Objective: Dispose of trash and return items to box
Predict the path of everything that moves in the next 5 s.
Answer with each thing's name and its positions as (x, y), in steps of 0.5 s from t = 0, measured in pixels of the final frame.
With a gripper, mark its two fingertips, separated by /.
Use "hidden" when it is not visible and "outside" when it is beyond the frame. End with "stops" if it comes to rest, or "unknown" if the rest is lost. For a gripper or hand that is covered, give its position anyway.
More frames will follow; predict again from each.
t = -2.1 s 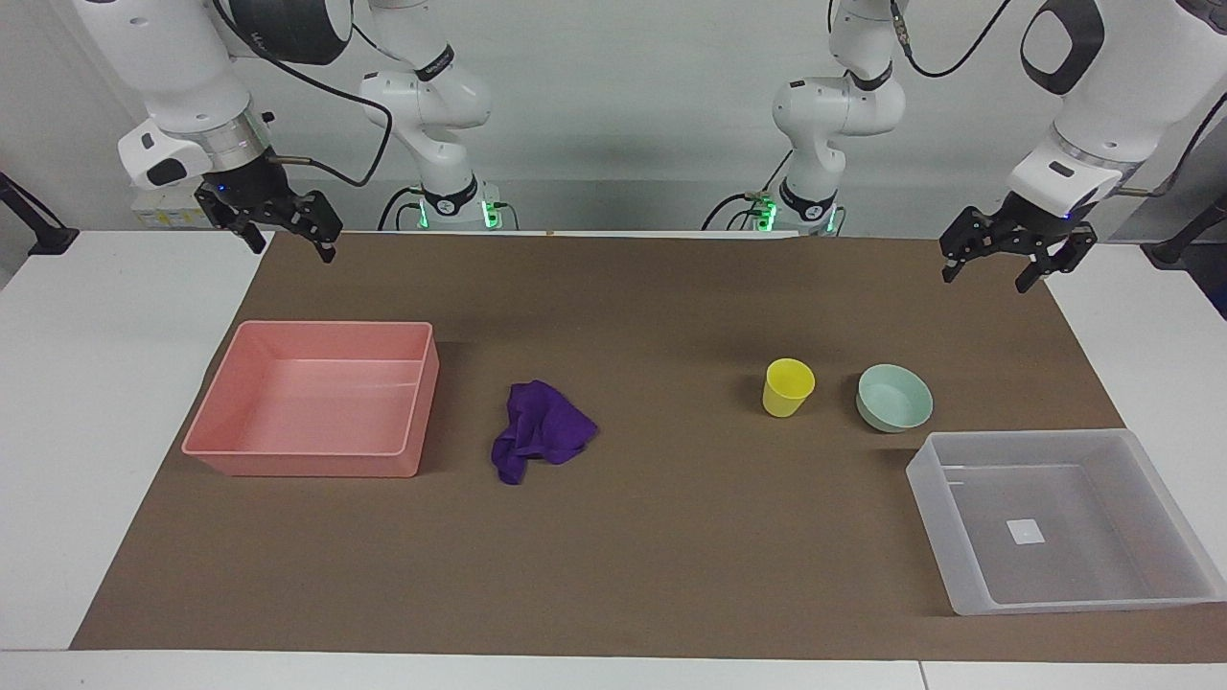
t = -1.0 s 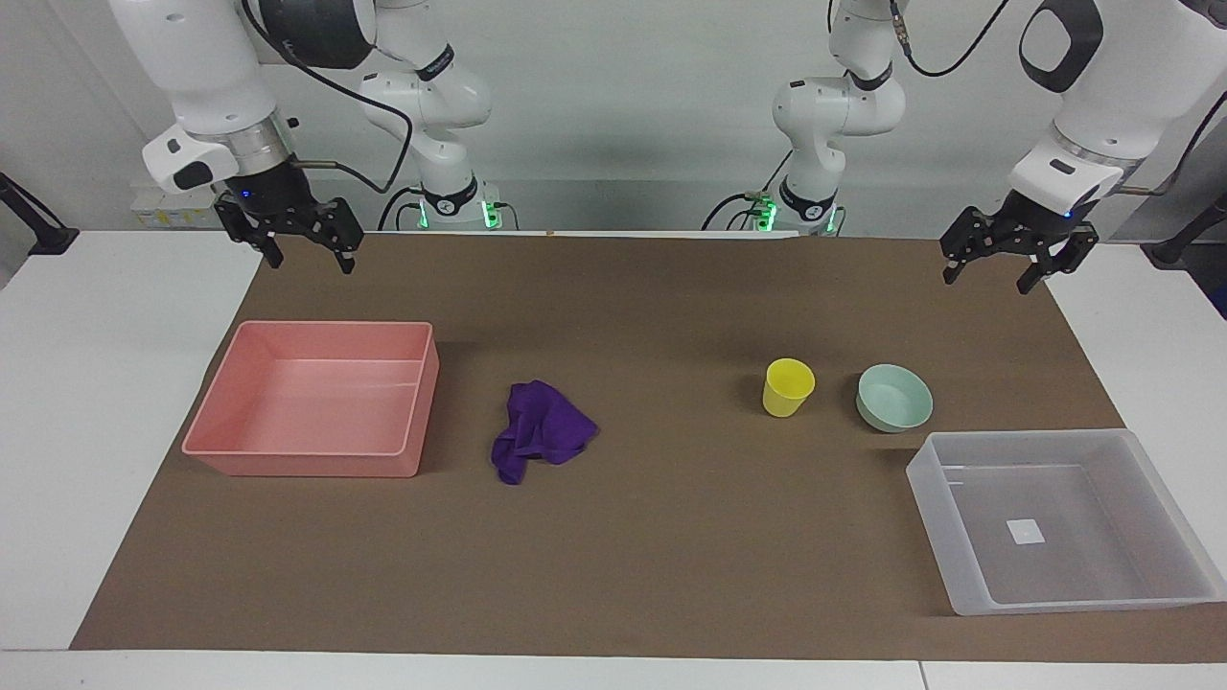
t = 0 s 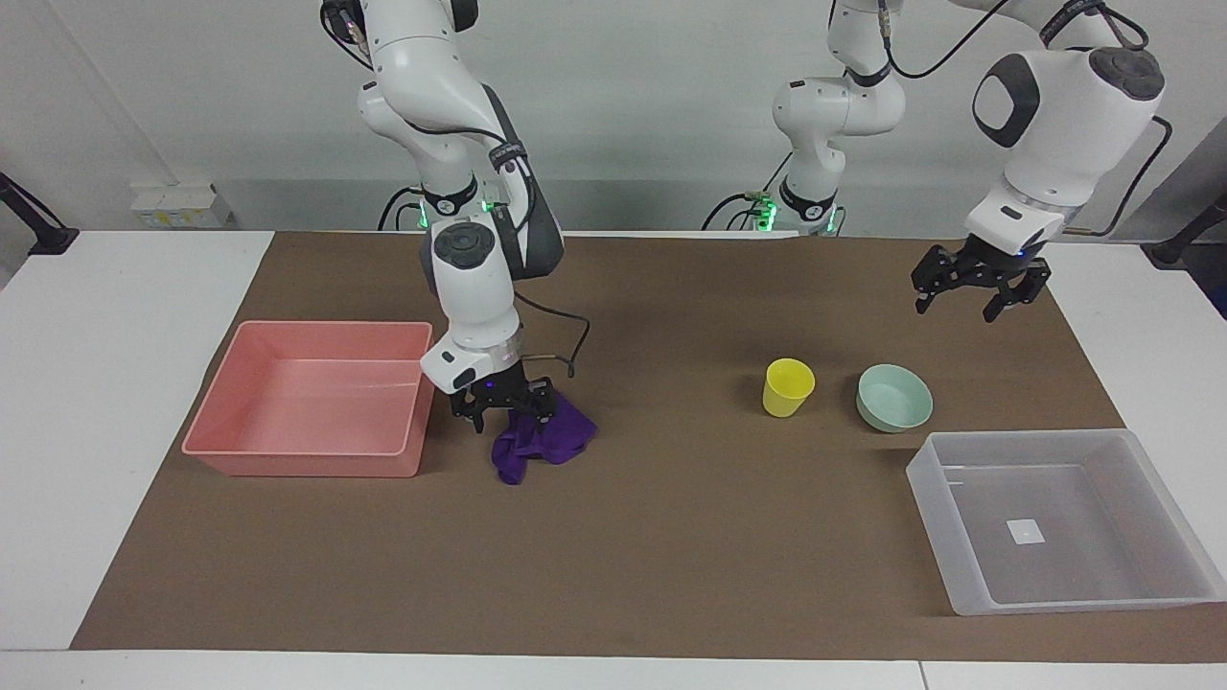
purple cloth: (543, 429) (543, 430) (541, 431) (523, 414) (427, 366) (329, 366) (340, 399) (357, 408) stops
pale green bowl: (893, 397) (893, 397) (893, 397) (893, 396) (887, 380) (909, 373) (961, 395) (1028, 468) (1047, 524) (1035, 546) (1022, 547)
robot's left gripper: (925, 311)/(987, 318) (905, 351)/(961, 356) (903, 380)/(955, 383) (898, 389)/(939, 391) (916, 389)/(918, 389) (946, 375)/(947, 375) (1007, 399)/(1009, 399) (1073, 464)/(1075, 464) (1088, 523)/(1090, 523) (1073, 544)/(1075, 544) (1053, 544)/(1070, 541)
robot's right gripper: (482, 429)/(538, 429) (495, 432)/(545, 429) (522, 434)/(529, 434) (510, 403)/(515, 402) (403, 348)/(409, 348) (297, 356)/(303, 356) (323, 397)/(328, 398) (325, 409)/(347, 410) (319, 386)/(375, 391) (337, 335)/(396, 342) (310, 272)/(375, 279)

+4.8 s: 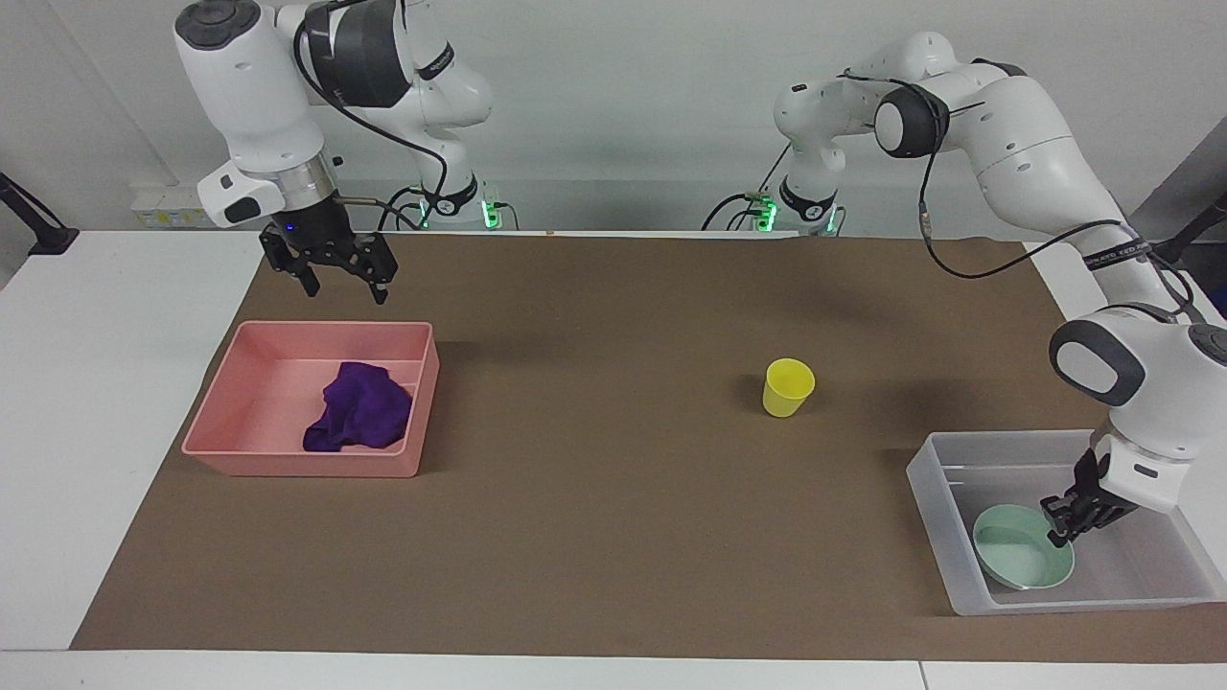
yellow cup: (788, 387) (788, 387) (788, 387) (788, 387) (788, 387) (788, 387) (826, 393) (956, 426) (1018, 488) (1035, 518) (1025, 529)
robot's left gripper: (1061, 543)/(1065, 542) (1048, 536)/(1100, 533) (1009, 459)/(1074, 464) (898, 388)/(957, 397) (797, 381)/(850, 388) (799, 386)/(820, 389) (847, 391)/(849, 391) (987, 418)/(988, 418) (1053, 480)/(1055, 479) (1074, 513)/(1076, 513) (1056, 524)/(1057, 524)
robot's right gripper: (317, 290)/(380, 297) (301, 247)/(369, 251) (293, 250)/(360, 255) stops

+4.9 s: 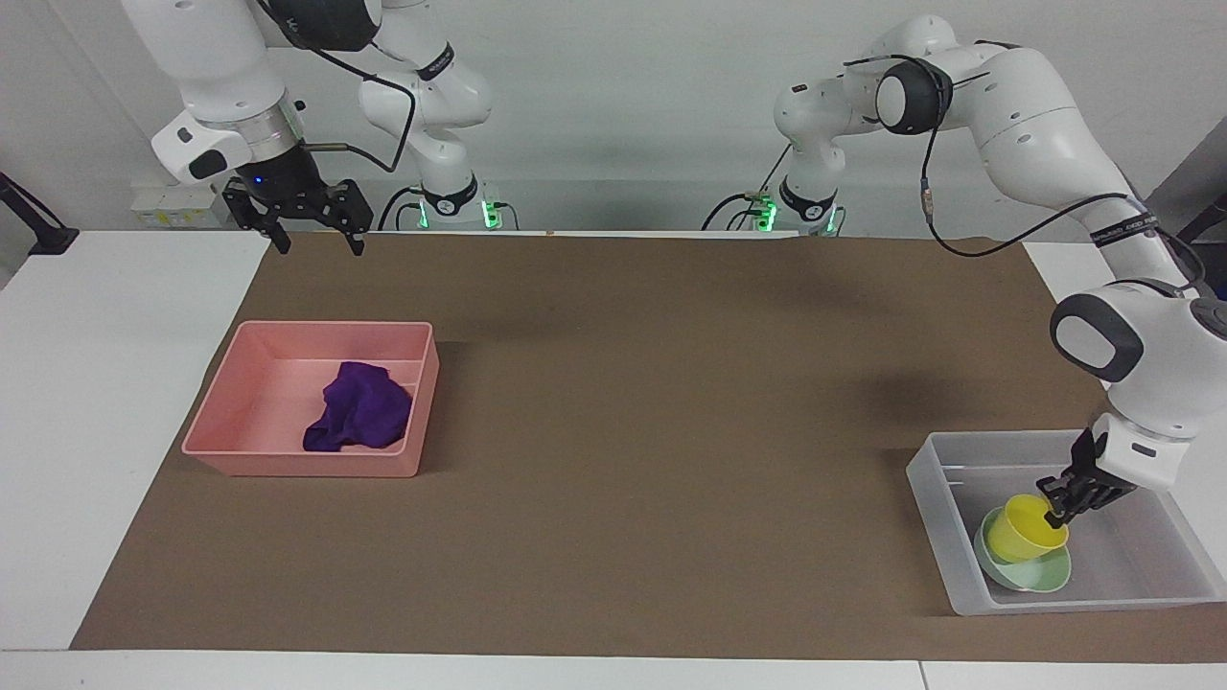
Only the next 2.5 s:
robot's left gripper: (1059, 524)/(1060, 523) (1041, 524)/(1078, 521) (1026, 471)/(1098, 479) (978, 359)/(1055, 373) (973, 288)/(1048, 301) (965, 272)/(1038, 282)

